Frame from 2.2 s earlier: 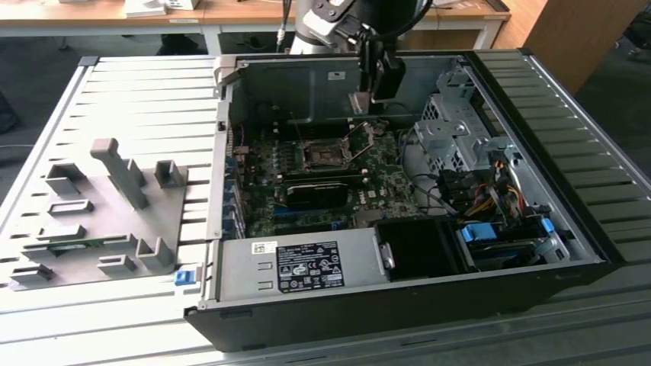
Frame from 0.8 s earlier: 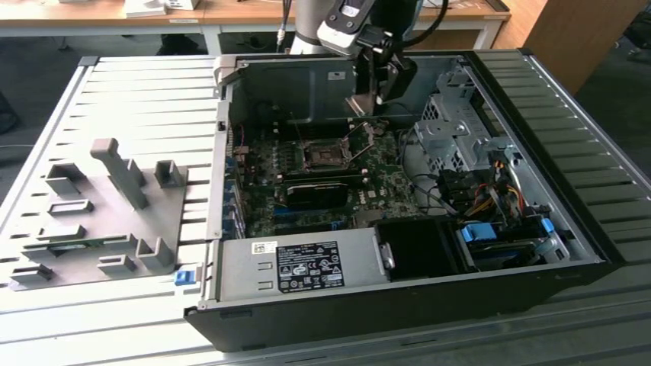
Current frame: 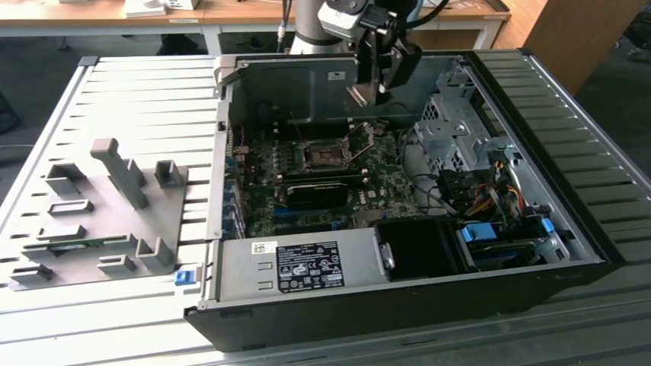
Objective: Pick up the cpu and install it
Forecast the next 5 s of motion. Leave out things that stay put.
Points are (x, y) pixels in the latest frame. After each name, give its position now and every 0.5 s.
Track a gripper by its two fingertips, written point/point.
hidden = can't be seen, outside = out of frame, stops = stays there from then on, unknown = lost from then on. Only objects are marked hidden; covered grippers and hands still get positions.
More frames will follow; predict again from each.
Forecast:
silver square CPU: (363, 95) (360, 95) (356, 95) (352, 95) (349, 96) (335, 97) (319, 97) (302, 97) (291, 96) (280, 96) (273, 96)
gripper: (379, 109)/(364, 90) (379, 109)/(364, 90) (377, 109)/(361, 91) (372, 109)/(354, 92) (365, 110)/(343, 94) (353, 111)/(328, 97) (337, 110)/(308, 100) (321, 109)/(288, 103) (307, 108)/(273, 105) (297, 107)/(262, 106) (291, 106)/(256, 107)

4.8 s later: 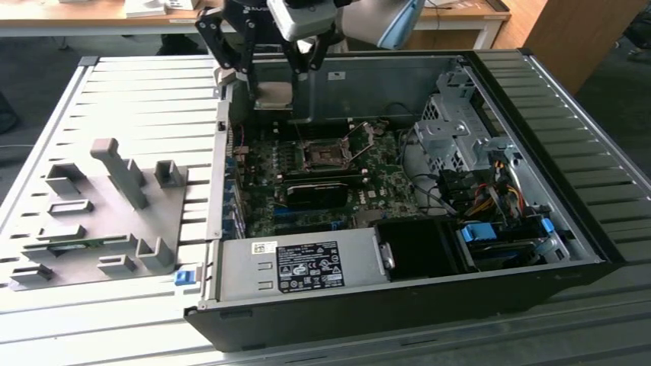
gripper: (293, 106)/(258, 107) (289, 106)/(254, 107) (289, 106)/(254, 107) (289, 106)/(254, 107) (289, 106)/(254, 107) (289, 107)/(254, 107) (290, 107)/(255, 106) (299, 107)/(264, 106) (304, 108)/(269, 107) (304, 112)/(270, 108) (304, 115)/(271, 110)

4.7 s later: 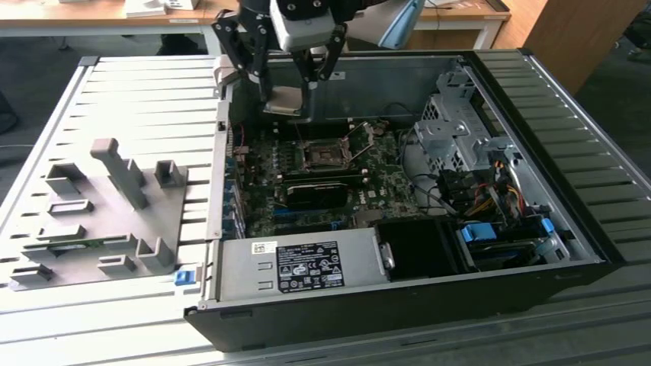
silver square CPU: (284, 101) (285, 103) (288, 105) (292, 107) (295, 109) (296, 113) (296, 117) (300, 119) (301, 121) stops
gripper: (304, 113)/(271, 109) (304, 116)/(272, 110) (310, 117)/(277, 112) (315, 119)/(283, 113) (315, 124)/(285, 116) (314, 129)/(286, 118) (316, 131)/(289, 120) (321, 133)/(294, 121) (320, 136)/(295, 122) (320, 139)/(296, 124) (319, 142)/(298, 126)

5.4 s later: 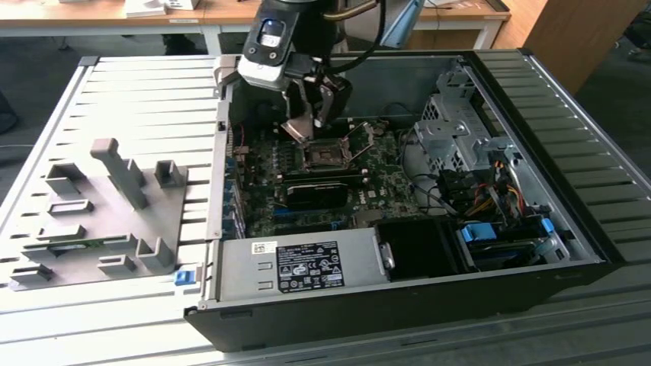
silver square CPU: (300, 127) (300, 129) (300, 131) (301, 133) (301, 134) (302, 135) (306, 136) (312, 136) (318, 136) (322, 137) (326, 138)
gripper: (318, 144)/(299, 127) (317, 147)/(300, 129) (315, 150)/(301, 131) (314, 153)/(302, 133) (315, 155)/(304, 134) (315, 156)/(306, 135) (317, 156)/(309, 135) (324, 155)/(315, 134) (330, 154)/(321, 134) (337, 153)/(328, 133) (339, 154)/(330, 134)

